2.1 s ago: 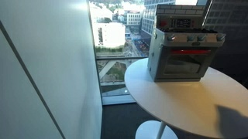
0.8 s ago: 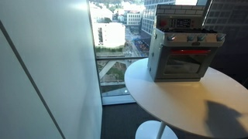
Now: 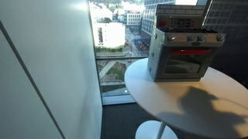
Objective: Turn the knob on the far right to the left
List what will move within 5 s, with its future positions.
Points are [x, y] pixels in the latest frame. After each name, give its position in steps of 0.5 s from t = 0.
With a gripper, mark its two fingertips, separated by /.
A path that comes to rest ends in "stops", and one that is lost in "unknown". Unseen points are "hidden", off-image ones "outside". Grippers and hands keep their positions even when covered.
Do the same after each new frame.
gripper: outside outside outside/[240, 24] outside/[235, 26] [246, 34]/[232, 29] [236, 37]/[222, 31] [229, 36]/[216, 29] [226, 36]/[213, 29] [225, 37]/[212, 29] stops

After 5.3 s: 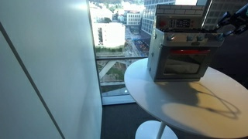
gripper: [222, 37]/[214, 31] [221, 37]/[217, 34] [221, 37]/[217, 34] [221, 37]/[217, 35] [222, 36]/[217, 35] [224, 36]/[219, 35] [223, 35]/[221, 35] [223, 35]/[221, 35] [223, 35]/[221, 35] [225, 35]/[221, 35] [237, 34]/[225, 35]

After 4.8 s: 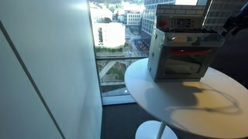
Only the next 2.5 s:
gripper: [232, 35]/[223, 35] [244, 34]/[228, 34] outside/[239, 36] outside outside outside

